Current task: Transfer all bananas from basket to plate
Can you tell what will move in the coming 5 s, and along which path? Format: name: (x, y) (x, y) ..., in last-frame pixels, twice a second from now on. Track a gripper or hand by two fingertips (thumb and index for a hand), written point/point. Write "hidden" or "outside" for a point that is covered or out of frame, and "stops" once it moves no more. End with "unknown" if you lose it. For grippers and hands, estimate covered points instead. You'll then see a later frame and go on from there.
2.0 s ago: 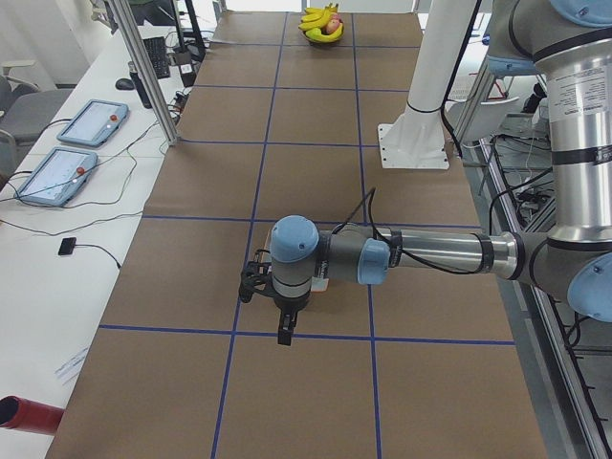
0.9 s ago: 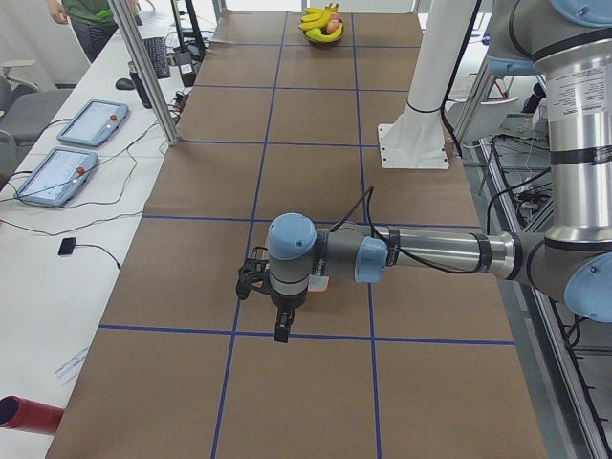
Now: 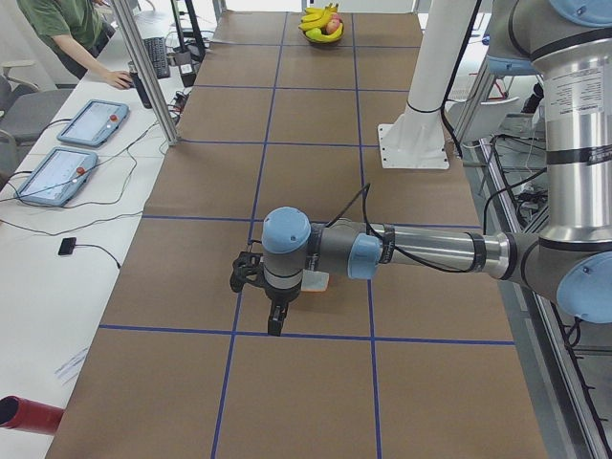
human hand: (128, 77)/(132, 83) (128, 77)/(133, 83) (128, 77)/(133, 82) (128, 77)/(133, 83) (128, 68)/(134, 73) (128, 52)/(136, 55) (128, 63)/(135, 67) (128, 76)/(133, 83) (128, 67)/(134, 73) (128, 55)/(135, 60) (124, 42)/(128, 48)
robot's right gripper: (311, 4)/outside (310, 9)/(304, 0) (311, 15)/(304, 6) (313, 20)/(306, 11) (314, 22)/(307, 14) (314, 22)/(308, 16) (314, 24)/(309, 18) (314, 24)/(310, 20) (313, 23)/(309, 20) (312, 22)/(308, 18) (310, 16)/(307, 12)

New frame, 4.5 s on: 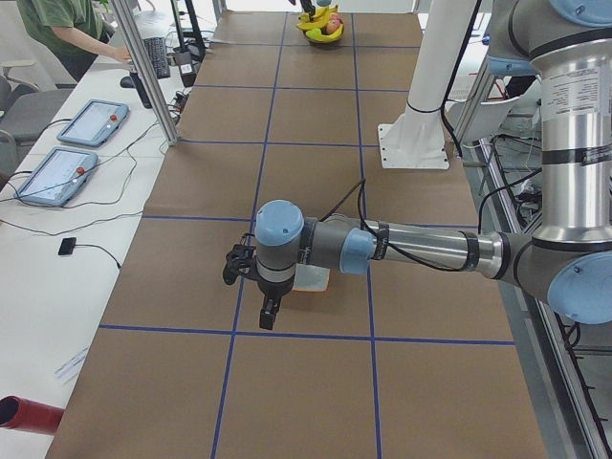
yellow banana: (315, 21) hidden hidden hidden hidden hidden (287, 61) (297, 68) (307, 76) stops
human hand: (128, 54)/(135, 59) (124, 41)/(127, 47) (119, 29)/(120, 35) (117, 22)/(116, 28) outside outside outside outside outside outside outside
robot's left gripper: (269, 325)/(279, 292) (269, 325)/(279, 292) (269, 324)/(279, 292) (266, 319)/(275, 287) (253, 298)/(262, 266) (241, 238)/(245, 208) (245, 177)/(245, 149) (267, 134)/(261, 108) (292, 112)/(285, 88) (317, 97)/(310, 73) (328, 94)/(321, 70)
robot's right gripper: (312, 22)/(308, 18) (310, 15)/(306, 11) (303, 2)/outside outside (264, 24)/(265, 21) (268, 50)/(271, 47) (277, 66)/(280, 65) (289, 76)/(292, 75) (297, 81)/(300, 80) stops

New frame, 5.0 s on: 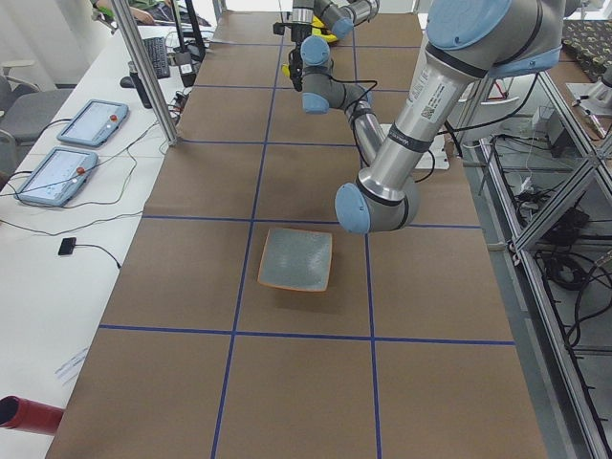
yellow banana: (308, 73) (310, 71) (311, 69) (313, 68) (313, 68) (314, 69) (314, 72) (314, 75) (303, 88) (287, 115) (276, 175)
robot's left gripper: (328, 94)/(321, 71) (329, 91)/(323, 68) (328, 89)/(322, 67) (327, 87)/(322, 67) (326, 87)/(322, 69) (327, 83)/(324, 72) (328, 84)/(325, 73) (328, 86)/(325, 76) (320, 101)/(316, 90) (301, 129)/(296, 118) (298, 178)/(293, 166)
robot's right gripper: (297, 81)/(300, 81) (298, 80)/(301, 80) (301, 79)/(304, 78) (303, 77)/(305, 77) (304, 76)/(306, 76) (304, 76)/(306, 76) (302, 74)/(306, 74) (298, 65)/(303, 67) (283, 42)/(291, 44) (273, 36)/(279, 36) (269, 36)/(274, 34)

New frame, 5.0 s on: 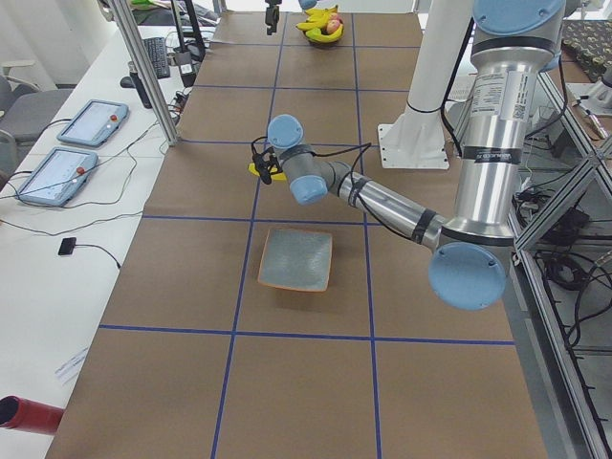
yellow banana: (275, 172) (278, 208) (280, 245) (288, 261) (293, 265) stops
robot's left gripper: (298, 174)/(293, 163) (298, 227)/(293, 215) (302, 257)/(297, 246) (305, 269)/(295, 249) (302, 266)/(292, 240) (276, 271)/(271, 244) (256, 258)/(254, 232) (254, 255)/(252, 230) stops
robot's right gripper: (270, 37)/(274, 34) (265, 36)/(269, 31) (268, 37)/(270, 31) (269, 36)/(270, 30) (269, 30)/(270, 24) (277, 20)/(276, 10) (295, 15)/(292, 6) (305, 20)/(302, 13) (300, 22)/(299, 16) (302, 25)/(301, 19) (305, 30)/(304, 23)

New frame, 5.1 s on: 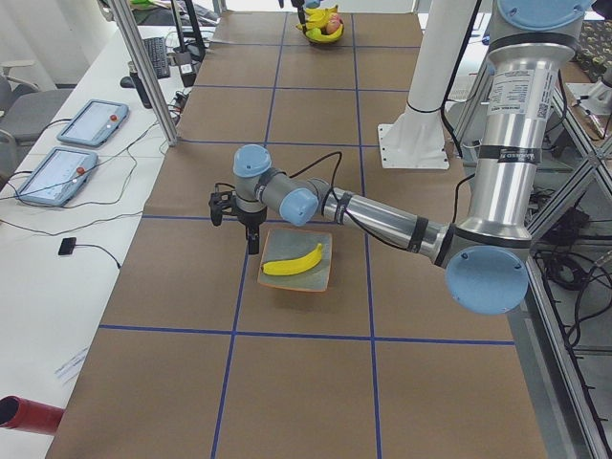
yellow banana: (314, 24) (314, 24) (314, 24) (310, 14) (306, 1) hidden hidden hidden (292, 77) (297, 87) (301, 96)
robot's left gripper: (252, 253)/(251, 227) (252, 253)/(251, 227) (253, 252)/(252, 227) (254, 253)/(253, 227) (255, 253)/(254, 228) (257, 252)/(255, 226) (254, 234)/(253, 209) (268, 176)/(263, 154) (284, 137)/(278, 113) (298, 116)/(293, 92) (307, 108)/(302, 85)
robot's right gripper: (305, 31)/(304, 24) (306, 32)/(305, 26) (306, 32)/(305, 29) (302, 28)/(301, 25) (298, 10)/(298, 6) (284, 2)/outside (272, 21)/(273, 18) (272, 58)/(275, 55) (275, 80)/(279, 77) (280, 97)/(286, 94) (284, 103)/(290, 100)

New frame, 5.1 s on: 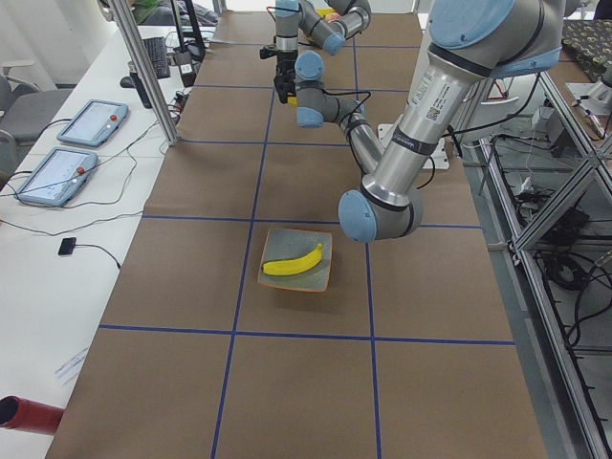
yellow banana: (302, 99) (303, 99) (303, 99) (304, 99) (304, 99) (303, 100) (295, 108) (287, 116) (275, 133) (261, 157) (259, 183)
robot's left gripper: (308, 109)/(303, 86) (308, 114)/(303, 91) (312, 116)/(307, 93) (316, 118)/(311, 96) (316, 114)/(313, 101) (317, 113)/(314, 103) (316, 115)/(314, 105) (306, 124)/(303, 114) (286, 142)/(282, 132) (279, 168)/(273, 158) (280, 187)/(273, 177)
robot's right gripper: (285, 104)/(291, 101) (285, 104)/(291, 100) (285, 103)/(291, 100) (285, 103)/(291, 100) (285, 104)/(291, 101) (285, 103)/(293, 99) (285, 98)/(296, 93) (275, 76)/(288, 73) (267, 53)/(279, 52) (265, 40)/(277, 40) (270, 35)/(279, 33)

